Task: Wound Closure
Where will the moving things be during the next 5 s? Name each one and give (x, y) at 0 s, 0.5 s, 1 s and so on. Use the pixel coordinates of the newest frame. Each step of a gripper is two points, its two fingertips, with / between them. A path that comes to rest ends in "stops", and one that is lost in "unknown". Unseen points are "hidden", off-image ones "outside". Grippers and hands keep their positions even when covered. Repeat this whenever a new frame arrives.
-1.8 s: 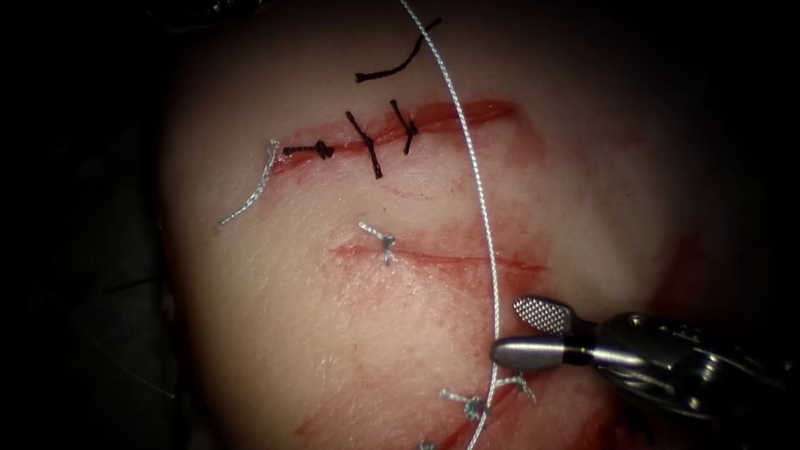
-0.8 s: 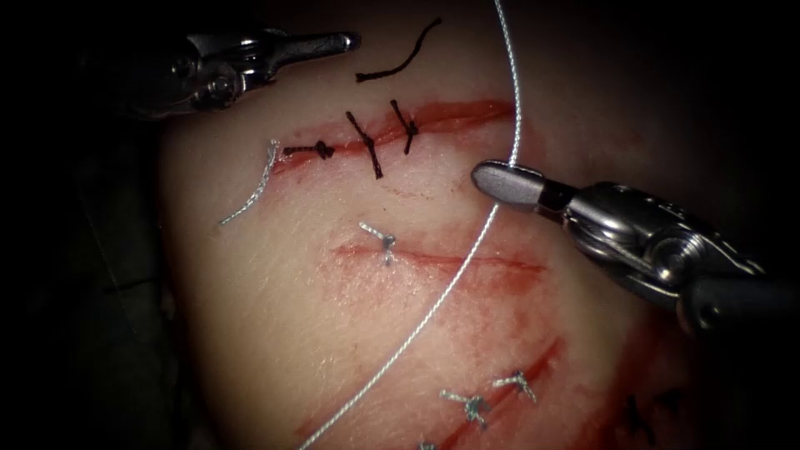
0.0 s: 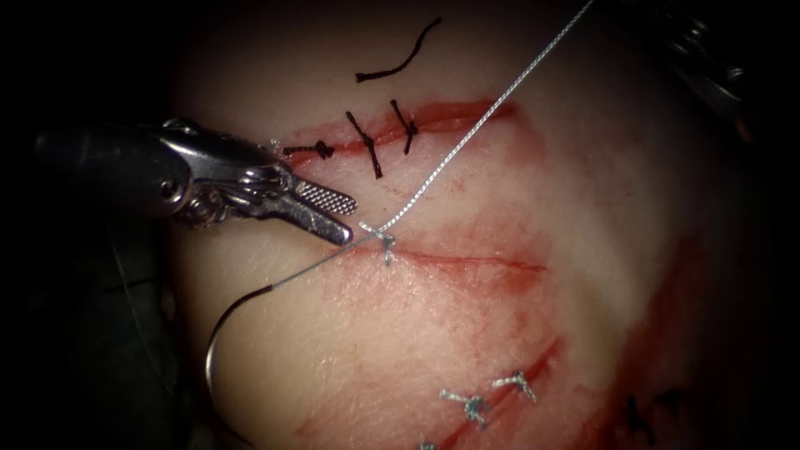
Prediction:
curved suture needle: (211, 354) (249, 300) (258, 283) (240, 292) (232, 286) (232, 279) (223, 270) (226, 220) (286, 164) (354, 195) (398, 241)
pale blue braided suture thread: (446, 161) (504, 140) (522, 143) (511, 147) (506, 144) (505, 141) (483, 160) (412, 132) (348, 36) (405, 51) (471, 67)
left gripper: (351, 238)/(356, 206) (198, 228)/(192, 193) (241, 314)/(240, 309) (270, 310)/(264, 303) (252, 290)/(248, 284) (242, 286)/(239, 281) (245, 282)/(241, 278) (246, 232)/(244, 228) (306, 184)/(304, 183) (373, 220)/(371, 224) (417, 264)/(414, 268)
right gripper: (600, 0)/(604, 0) outside outside outside outside outside outside outside (588, 77)/(596, 49) (471, 200)/(479, 144) (436, 211)/(450, 160)

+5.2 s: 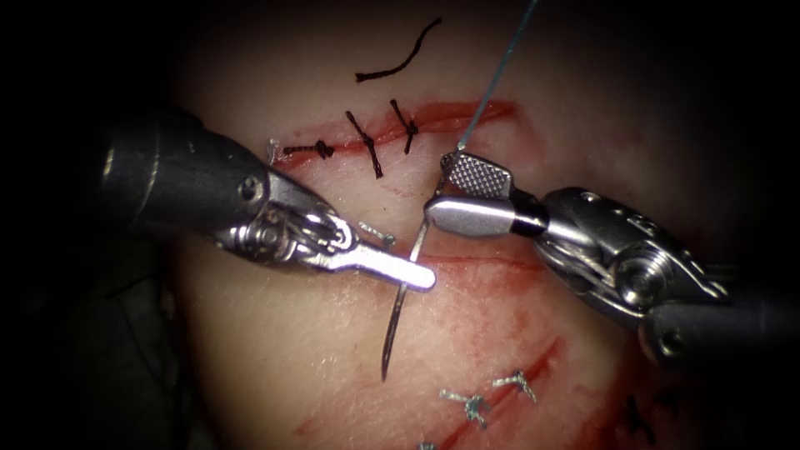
curved suture needle: (414, 260) (428, 260) (490, 185) (499, 151) (466, 160) (461, 165) (474, 160) (471, 168) (470, 180) (464, 195) (461, 203)
pale blue braided suture thread: (498, 72) (505, 72) (560, 41) (560, 44) (449, 116) (495, 141) (481, 154) (444, 187) (435, 204) (421, 225) (402, 255)
left gripper: (434, 281)/(430, 285) (448, 286)/(445, 290) (365, 207)/(373, 194) (362, 227)/(366, 226) (436, 314)/(435, 326) (424, 314)/(425, 324) (426, 296)/(430, 305) (427, 294)/(431, 303) (426, 293)/(430, 303) (425, 296)/(429, 306) (459, 281)/(462, 291)
right gripper: (426, 210)/(442, 161) (418, 196)/(425, 176) (481, 120)/(487, 105) (498, 84)/(510, 65) (459, 99)/(472, 76) (459, 124)/(471, 101) (478, 124)/(491, 101) (467, 141)/(480, 120) (465, 153)/(477, 132) (458, 167)/(469, 147) (454, 175)/(465, 155)

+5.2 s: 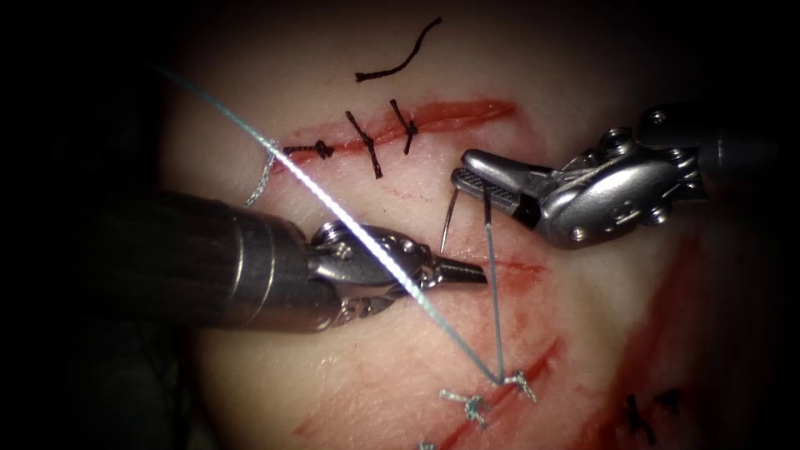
curved suture needle: (461, 204) (462, 208) (462, 212) (461, 216) (459, 220) (452, 228) (441, 245) (444, 244) (449, 240) (446, 245) (442, 252)
pale blue braided suture thread: (394, 269) (383, 291) (373, 313) (363, 332) (354, 350) (339, 357) (293, 361) (324, 347) (354, 326) (381, 240) (431, 106)
left gripper: (482, 270)/(485, 280) (469, 284)/(472, 295) (456, 298)/(460, 310) (451, 303)/(455, 315) (450, 302)/(454, 314) (450, 301)/(454, 314) (448, 301)/(452, 314) (441, 309)/(444, 322) (435, 314)/(437, 327) stops
right gripper: (454, 176)/(464, 156) (452, 180)/(462, 161) (451, 185)/(460, 167) (448, 189)/(456, 172) (444, 194)/(452, 177) (436, 205)/(444, 186) (420, 228)/(428, 212) (422, 225)/(429, 206) (424, 216)/(430, 196) (421, 212)/(426, 192) (420, 204)/(424, 183)

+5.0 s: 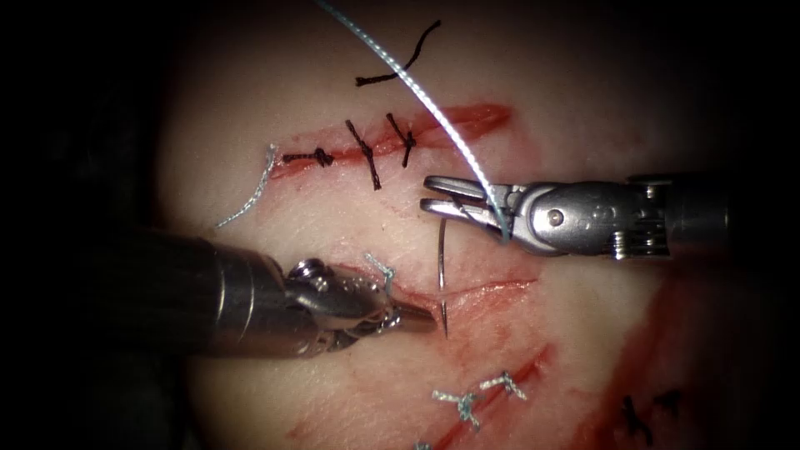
curved suture needle: (442, 252) (444, 257) (446, 262) (451, 263) (453, 264) (455, 267) (454, 270) (448, 266) (465, 278) (436, 237) (364, 153)
pale blue braided suture thread: (431, 106) (462, 102) (492, 99) (522, 95) (534, 94) (538, 94) (536, 97) (489, 95) (431, 104) (438, 117) (426, 152)
left gripper: (432, 315)/(435, 328) (448, 300)/(440, 330) (463, 285)/(445, 332) (481, 285)/(462, 326) (482, 274)/(460, 335) (480, 253)/(444, 348) (488, 271)/(459, 339) (498, 300)/(489, 321) (512, 294)/(510, 304) (471, 194)/(471, 204) (392, 77)/(394, 89)
right gripper: (420, 204)/(424, 183) (422, 206)/(425, 186) (424, 208)/(427, 189) (426, 206)/(429, 189) (428, 204)/(429, 188) (429, 207)/(431, 190) (426, 210)/(429, 194) (425, 222)/(433, 190) (445, 213)/(468, 142) (431, 217)/(443, 181) (383, 294)/(382, 283)

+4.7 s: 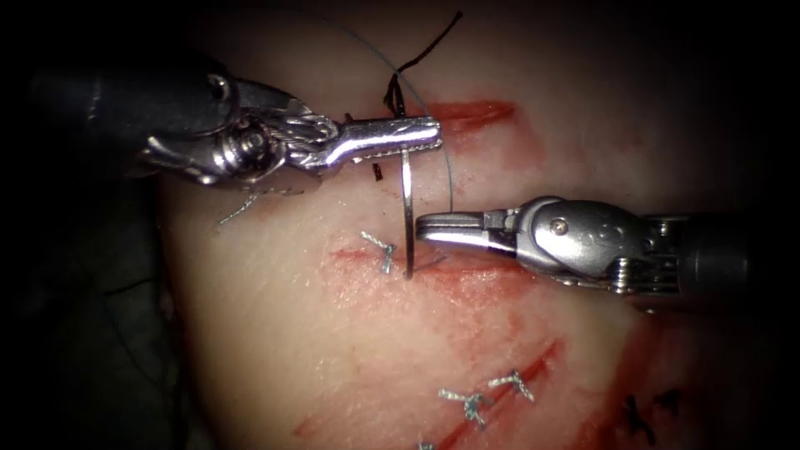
curved suture needle: (408, 200) (334, 122) (278, 113) (232, 150) (198, 178) (207, 173) (219, 178) (222, 183) (224, 186) (225, 190) (232, 196)
pale blue braided suture thread: (431, 116) (423, 176) (409, 225) (390, 267) (375, 300) (375, 302) (375, 302) (375, 302) (380, 302) (408, 295) (450, 267)
black thread scrap: (415, 60) (415, 60) (426, 67) (444, 80) (459, 90) stops
left gripper: (439, 129)/(440, 141) (361, 42)/(364, 55) (305, 32)/(307, 43) (262, 72)/(263, 81) (232, 108)/(230, 115) (246, 128)/(245, 136) (258, 142)/(256, 149) (263, 150)/(262, 156) (265, 153)/(264, 160) (266, 158)/(264, 165) (269, 169)/(268, 175)
right gripper: (416, 231)/(419, 221) (360, 337)/(357, 324) (384, 354)/(384, 340) (462, 314)/(469, 298) (514, 291)/(529, 274) (456, 340)/(486, 320) (448, 322)/(478, 303) (425, 298)/(454, 278) (451, 293)/(456, 287) (512, 307)/(516, 301) outside

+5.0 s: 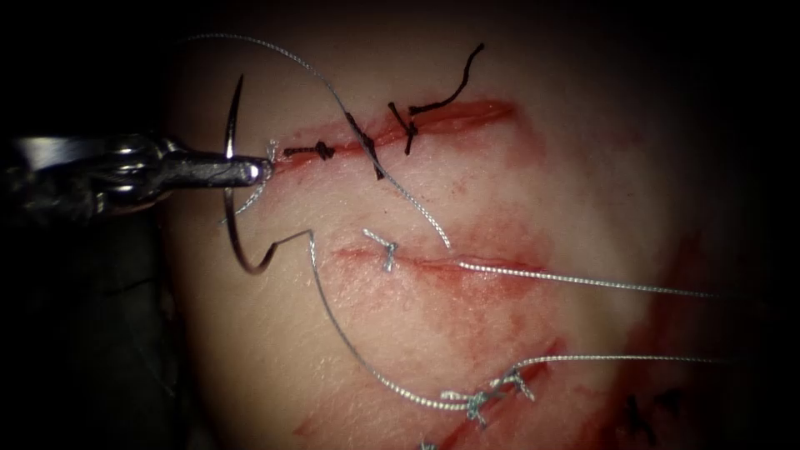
curved suture needle: (232, 196) (235, 198) (241, 202) (245, 205) (248, 210) (244, 210) (244, 211) (246, 212) (250, 213) stops
left gripper: (269, 169)/(268, 175) (274, 172)/(273, 178) (281, 176)/(280, 183) (285, 181)/(284, 187) (289, 188)/(288, 194) (284, 188)/(282, 194) (284, 190)/(282, 196) (288, 191)/(286, 197) (292, 193)/(291, 199) stops
right gripper: outside (722, 290)/(738, 269) (570, 296)/(602, 259) (480, 305)/(502, 281) (475, 315)/(481, 306) (694, 306)/(698, 299) outside outside (569, 308)/(601, 256) (500, 321)/(524, 273) (481, 311)/(495, 283)

